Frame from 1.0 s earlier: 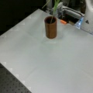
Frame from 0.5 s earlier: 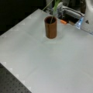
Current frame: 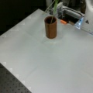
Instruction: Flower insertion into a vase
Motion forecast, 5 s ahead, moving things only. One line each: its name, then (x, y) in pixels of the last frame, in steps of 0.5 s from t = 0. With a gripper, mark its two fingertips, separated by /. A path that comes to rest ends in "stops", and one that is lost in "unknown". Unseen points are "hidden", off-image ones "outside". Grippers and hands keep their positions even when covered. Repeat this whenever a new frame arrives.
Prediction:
green-stemmed flower: (54, 1) (55, 1) (55, 1) (56, 1) (56, 2) (56, 2) (56, 3) (55, 4) (55, 5) (55, 7) (54, 7)
gripper: outside outside outside outside outside outside outside (55, 4)/(56, 4) (54, 8)/(55, 8) (54, 11)/(54, 11) (54, 11)/(54, 11)

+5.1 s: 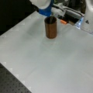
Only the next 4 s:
green-stemmed flower: (54, 7) (54, 7) (54, 7) (56, 7) (60, 9) (60, 9) (59, 9) stops
gripper: (54, 11)/(54, 11) (54, 11)/(54, 11) (54, 11)/(54, 11) (54, 11)/(54, 11) (51, 12)/(56, 14) (49, 11)/(58, 15) (49, 5)/(59, 10) (52, 2)/(63, 6) (49, 10)/(61, 15)

